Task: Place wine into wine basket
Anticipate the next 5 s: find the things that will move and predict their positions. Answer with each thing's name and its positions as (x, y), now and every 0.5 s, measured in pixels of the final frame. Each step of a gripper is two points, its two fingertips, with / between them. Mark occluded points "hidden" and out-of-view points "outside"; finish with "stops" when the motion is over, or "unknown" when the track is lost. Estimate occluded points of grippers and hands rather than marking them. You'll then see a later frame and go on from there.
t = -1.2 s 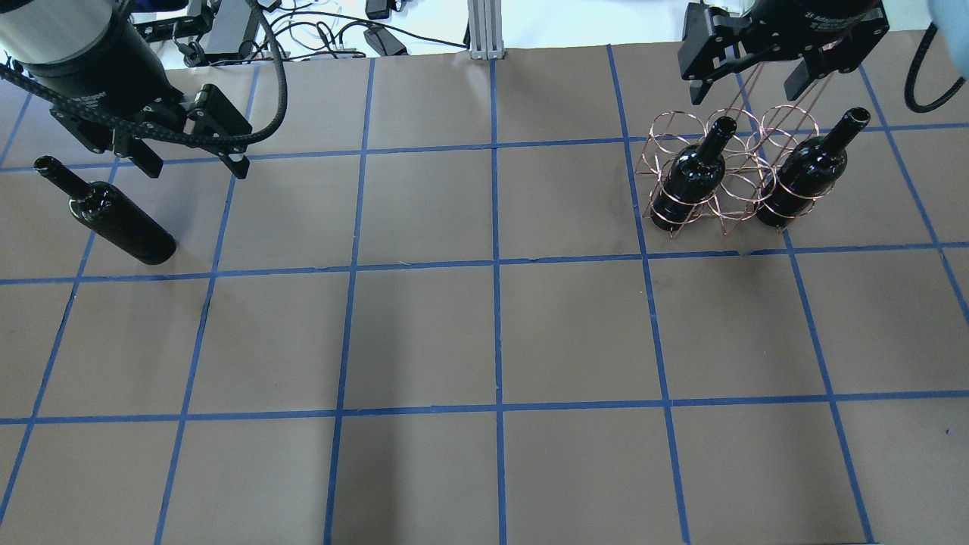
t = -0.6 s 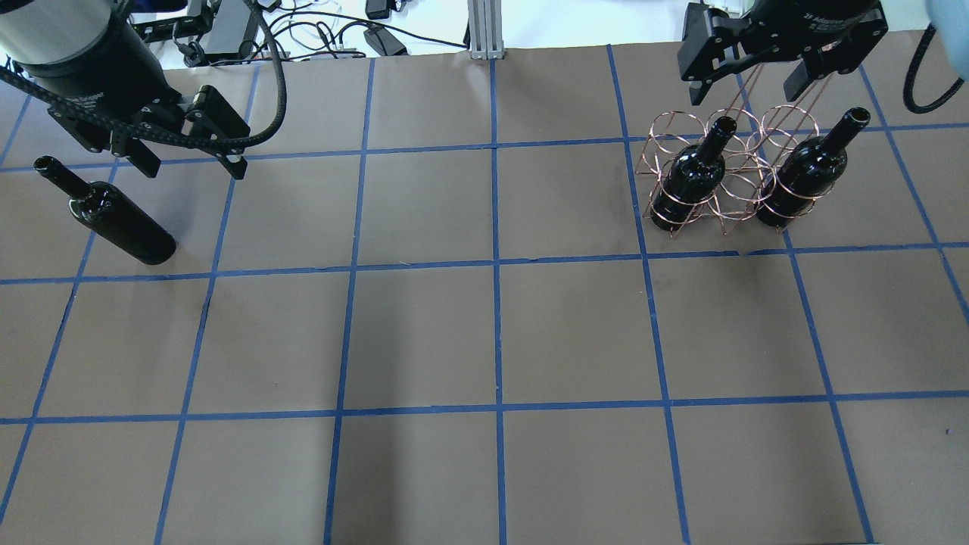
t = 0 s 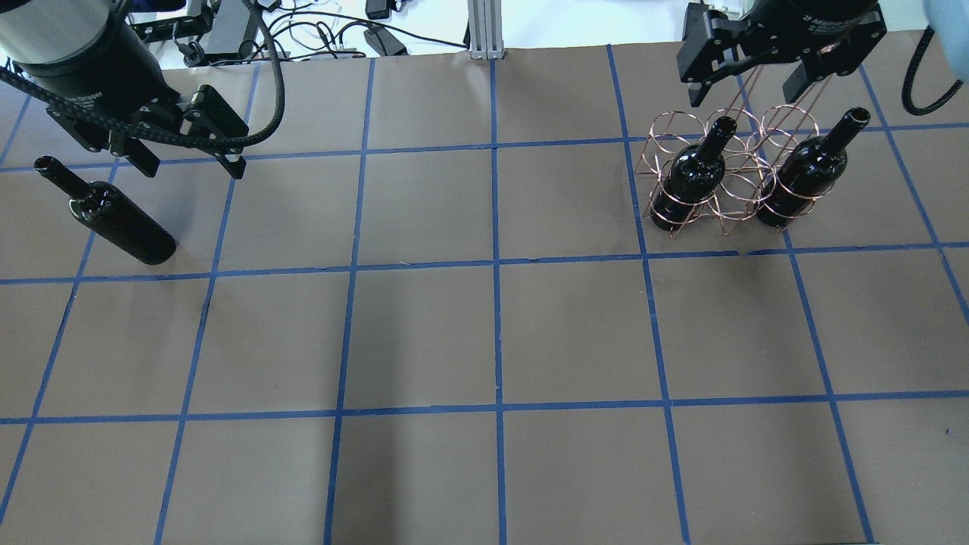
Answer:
robot's left gripper: (159, 171)/(238, 172) (157, 170)/(236, 171) (151, 170)/(230, 170) (85, 159)/(163, 156) (35, 143)/(107, 146) (25, 140)/(88, 149) (12, 149)/(72, 159) (29, 156)/(85, 160) (44, 162)/(91, 164) (50, 165)/(94, 167) (55, 168)/(93, 170)

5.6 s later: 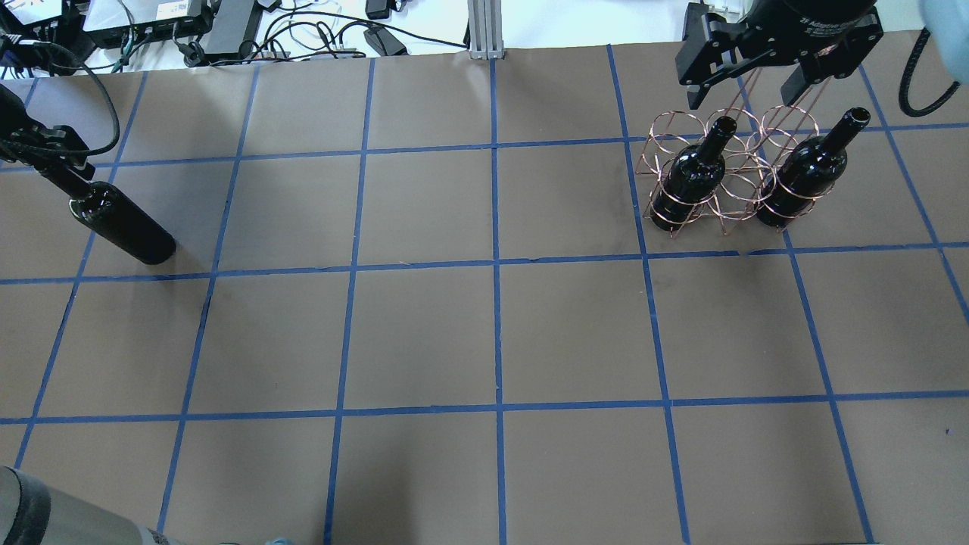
dark wine bottle: (115, 216) (115, 216) (115, 217) (151, 201) (216, 179) (285, 186) (370, 224) (392, 268) (409, 303) (409, 314) (407, 319)
robot's left gripper: (58, 171)/(92, 172) (65, 174)/(90, 176) (69, 179)/(87, 179) (83, 159)/(102, 159) (201, 131)/(221, 129) (312, 161)/(333, 157) (372, 217)/(393, 215) (377, 247)/(399, 245) (384, 269)/(406, 267) (382, 277)/(404, 275) (383, 282)/(405, 281)

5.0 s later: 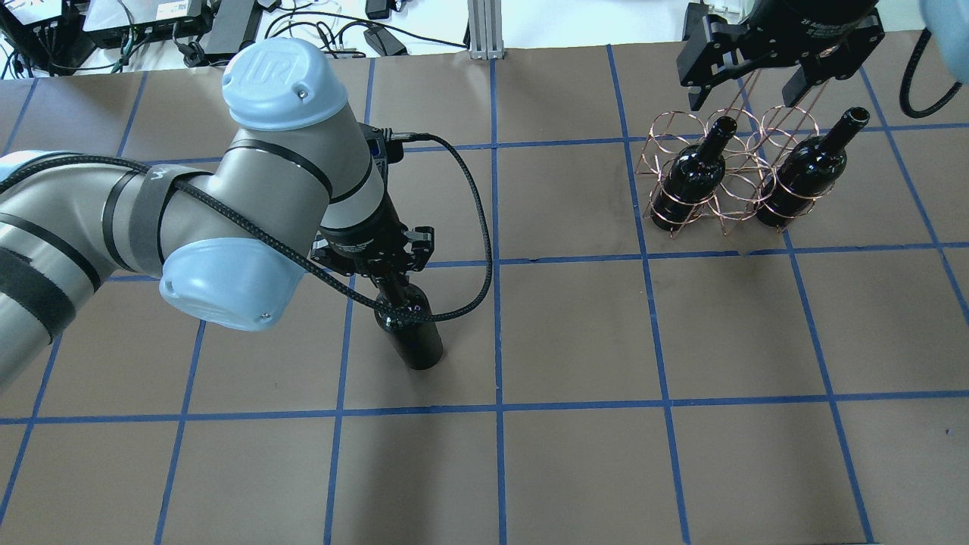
robot's left gripper: (383, 282)/(405, 281) (380, 277)/(410, 275) (334, 241)/(409, 235) (247, 184)/(324, 175) (137, 147)/(217, 136) (112, 162)/(193, 150) (107, 173)/(189, 161) (111, 179)/(192, 166) stops
robot's right gripper: (697, 102)/(784, 99) (698, 98)/(787, 95) (695, 93)/(783, 90) (662, 98)/(749, 99) (515, 136)/(602, 146) (414, 199)/(497, 207) (377, 255)/(453, 258) (371, 267)/(442, 266) (371, 264)/(434, 263) (385, 269)/(425, 268) (382, 270)/(426, 269)

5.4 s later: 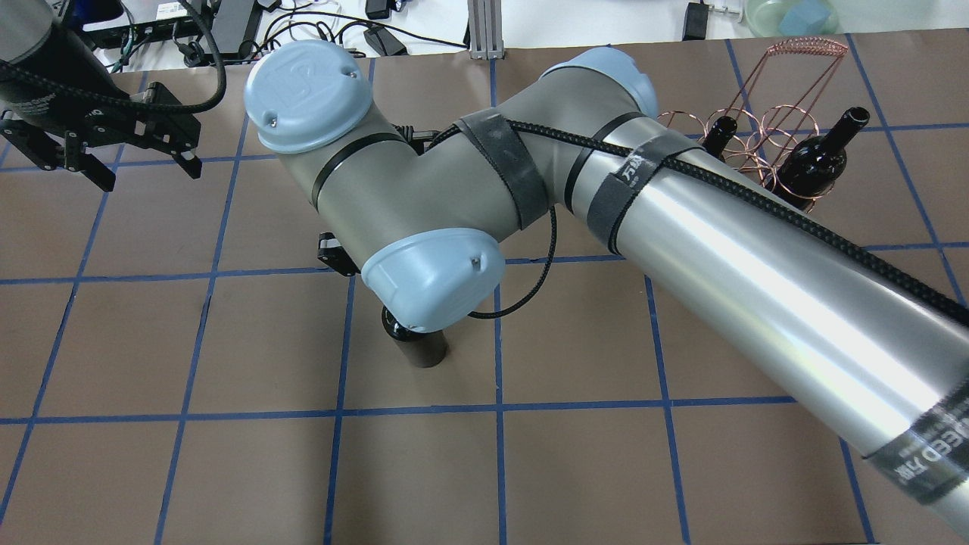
dark wine bottle: (413, 322) (413, 322) (413, 322) (413, 322) (413, 322) (413, 322) (413, 322) (413, 322) (475, 308) (589, 288) (698, 265)
robot's left gripper: (116, 185)/(196, 172) (117, 187)/(197, 175) (114, 201)/(195, 189) (93, 204)/(178, 195) (90, 205)/(176, 196) (88, 205)/(174, 196) (75, 206)/(163, 200) (78, 206)/(166, 200) (110, 202)/(195, 193) (145, 193)/(228, 189) (173, 188)/(256, 189)
robot's right gripper: (384, 278)/(429, 277) (384, 280)/(427, 279) (391, 280)/(420, 280) (396, 280)/(409, 279) (389, 279)/(417, 279) (382, 292)/(436, 290) (391, 294)/(427, 293) (396, 293)/(421, 293) (419, 275)/(445, 274) (581, 243)/(609, 238) (762, 201)/(787, 193)

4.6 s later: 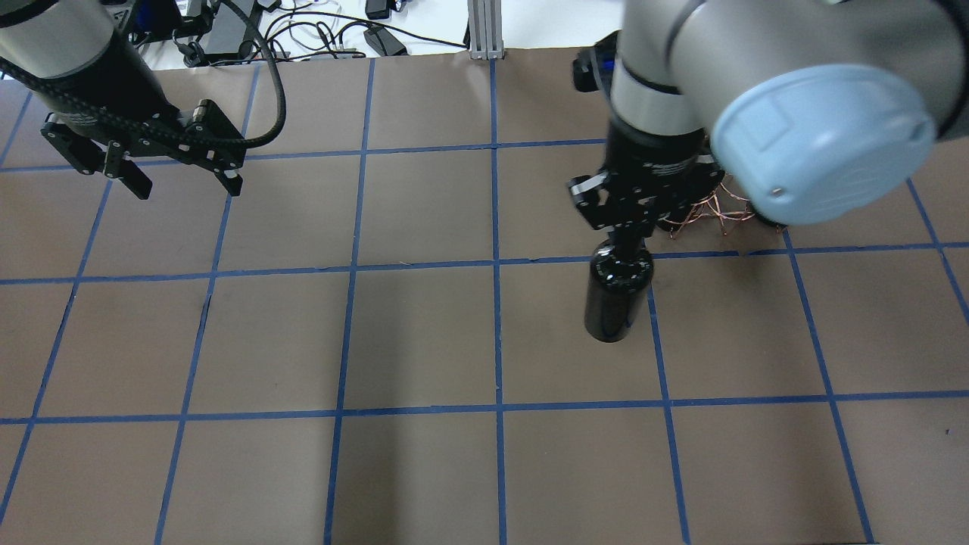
dark wine bottle: (618, 285) (713, 252) (796, 179) (791, 157) (786, 134) (783, 119) (775, 137) (765, 154) (759, 165) (752, 174) (751, 176)
robot's left gripper: (152, 193)/(235, 189) (173, 188)/(257, 189) (176, 195)/(259, 196) stops
robot's right gripper: (614, 237)/(642, 230) (781, 196)/(805, 187) (825, 123)/(851, 113) (823, 75)/(848, 66) (814, 61)/(840, 53) (812, 66)/(837, 58) (805, 84)/(829, 77) (794, 110)/(817, 103) (791, 120)/(813, 112) (784, 113)/(828, 98) (751, 84)/(826, 69)

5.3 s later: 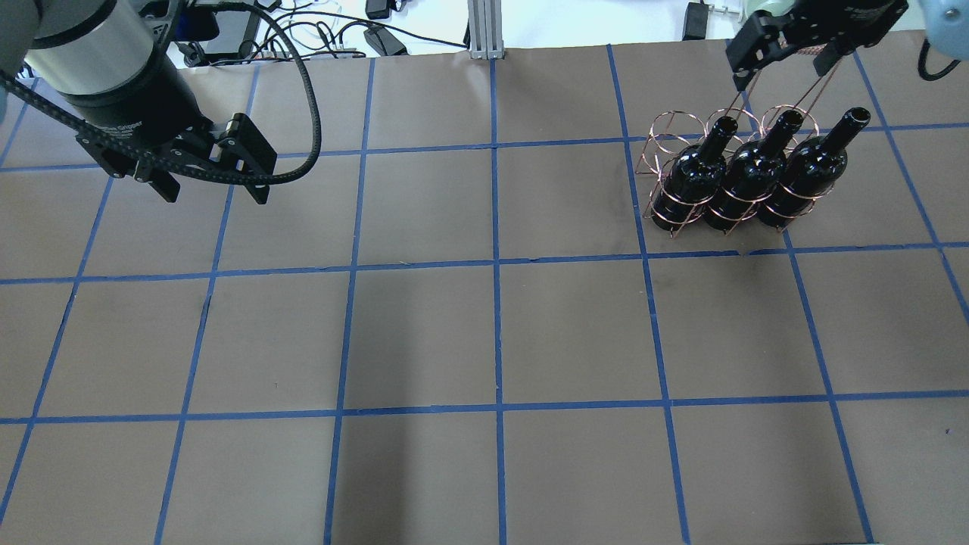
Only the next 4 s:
robot's right gripper: (699, 85)/(782, 77) (675, 122)/(764, 121) (679, 126)/(769, 124) (676, 126)/(764, 127) (680, 129)/(767, 132) (680, 100)/(765, 102) (669, 130)/(753, 132) (668, 117)/(751, 118) (666, 111)/(750, 113)

